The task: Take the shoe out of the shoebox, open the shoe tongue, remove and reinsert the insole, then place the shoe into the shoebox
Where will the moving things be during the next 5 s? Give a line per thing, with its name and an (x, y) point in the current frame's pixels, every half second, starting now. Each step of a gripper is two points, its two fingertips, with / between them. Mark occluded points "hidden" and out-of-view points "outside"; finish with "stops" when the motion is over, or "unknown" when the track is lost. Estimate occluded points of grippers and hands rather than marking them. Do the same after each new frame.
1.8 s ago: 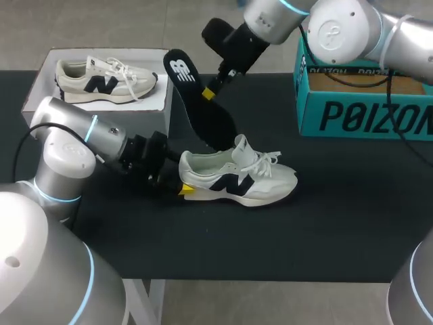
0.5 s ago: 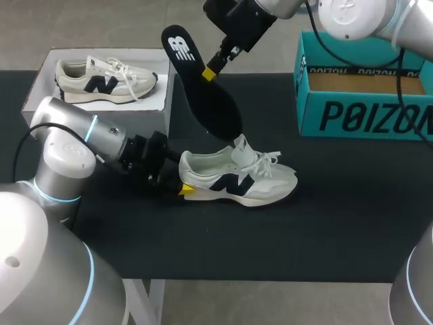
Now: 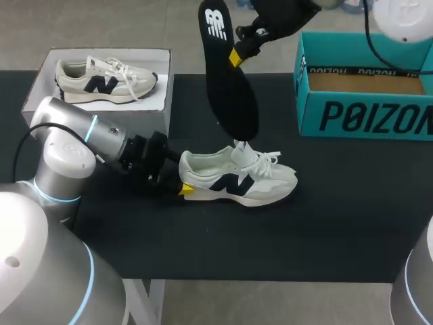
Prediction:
black insole with blue underside: (228, 72) (252, 82) (258, 84) (257, 79) (267, 91) (270, 114) (273, 126) stops
right gripper: (233, 63)/(231, 65) (259, 72)/(258, 74) (266, 76)/(264, 78) (267, 70)/(266, 73) (277, 86)/(276, 89) (280, 110)/(279, 113) (282, 123)/(281, 126) stops

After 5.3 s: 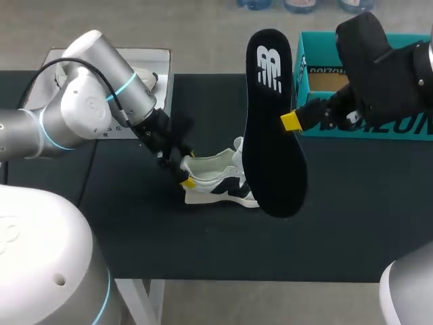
left gripper: (194, 187)/(194, 158) (196, 180)/(196, 156) (196, 177)/(196, 155) (189, 176)/(190, 155) (188, 176)/(188, 155) (188, 176)/(188, 155) (190, 175)/(190, 155) (198, 172)/(197, 153) (211, 166)/(210, 150) (224, 160)/(223, 149) (227, 157)/(228, 152)

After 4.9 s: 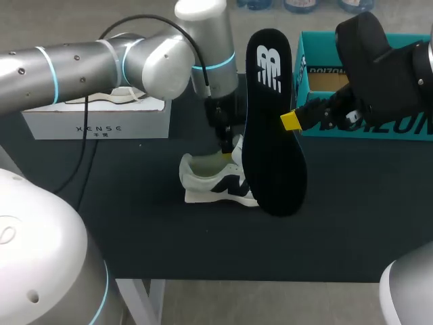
white sneaker with black logo: (237, 177) (233, 173) (229, 168) (226, 164) (226, 160) (235, 160) (234, 162) (232, 165) (231, 169) (229, 172) (229, 173)
left gripper: (227, 158)/(227, 154) (226, 151)/(229, 148) (226, 147)/(229, 144) (225, 142)/(229, 141) (227, 139)/(231, 138) (236, 140)/(240, 140) (235, 143)/(240, 143) (233, 144)/(240, 144) (230, 143)/(246, 143) (228, 142)/(252, 142) (225, 122)/(257, 116)

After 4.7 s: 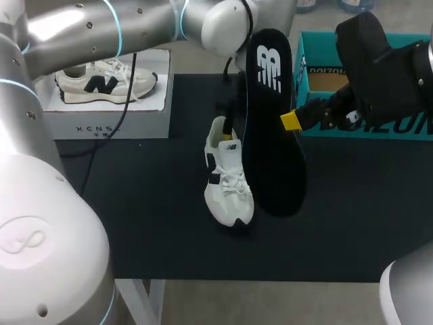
black insole with blue underside: (273, 127) (273, 127) (274, 119) (282, 85) (281, 55) (279, 35) (281, 26) (280, 26) (277, 21) (270, 16) (261, 13)
left gripper: (227, 142)/(254, 142) (223, 108)/(259, 99) (221, 77)/(259, 60) (225, 59)/(257, 34) (227, 57)/(253, 28) (226, 56)/(248, 25) (223, 55)/(244, 22) (223, 54)/(241, 19) (227, 49)/(233, 7) (240, 48)/(245, 6) (249, 44)/(254, 15)
right gripper: (283, 123)/(282, 126) (283, 123)/(282, 126) (285, 116)/(284, 119) (294, 79)/(294, 82) (294, 46)/(294, 50) (293, 25)/(294, 29) (296, 17)/(297, 22) (295, 15)/(296, 20) (292, 11)/(294, 16) (282, 7)/(284, 11) (272, 8)/(274, 12)

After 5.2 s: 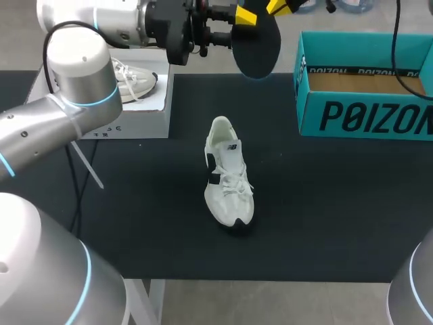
black insole with blue underside: (258, 12) (258, 10) (257, 10) (256, 11) (253, 9) (250, 8) (248, 7) (247, 6) (244, 8) (240, 12) (239, 13)
left gripper: (252, 41)/(256, 22) (254, 32)/(256, 30) (253, 31)/(254, 28) (252, 30)/(253, 26) (249, 27)/(250, 23) (247, 22)/(247, 19) (246, 15)/(246, 12) (246, 8)/(245, 5) (242, 3)/(241, 1) (237, 1)/(235, 0) (235, 0)/(234, 0)
right gripper: (267, 9)/(269, 14) (268, 8)/(270, 13) (275, 4)/(282, 13) (283, 0)/(294, 12) (299, 0)/(306, 21) (304, 0)/(309, 22) stops

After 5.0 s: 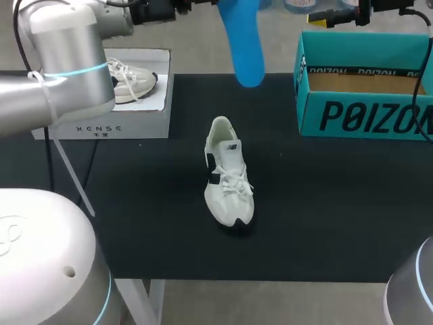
black insole with blue underside: (239, 13) (244, 18) (249, 23) (255, 23) (261, 21) (265, 21) (269, 22) (267, 23) (266, 23) stops
left gripper: (235, 0)/(234, 0) (240, 8)/(240, 7) (245, 15)/(246, 14) (252, 19)/(253, 17) (259, 19)/(259, 17) (263, 19)/(264, 17) (267, 19)/(268, 17) (266, 20)/(266, 18) (264, 20)/(265, 18) (262, 19)/(263, 17) (261, 18)/(261, 16)
right gripper: (304, 0)/(309, 22) (304, 0)/(310, 20) (304, 0)/(311, 18) (306, 0)/(315, 10) outside outside outside outside outside outside outside

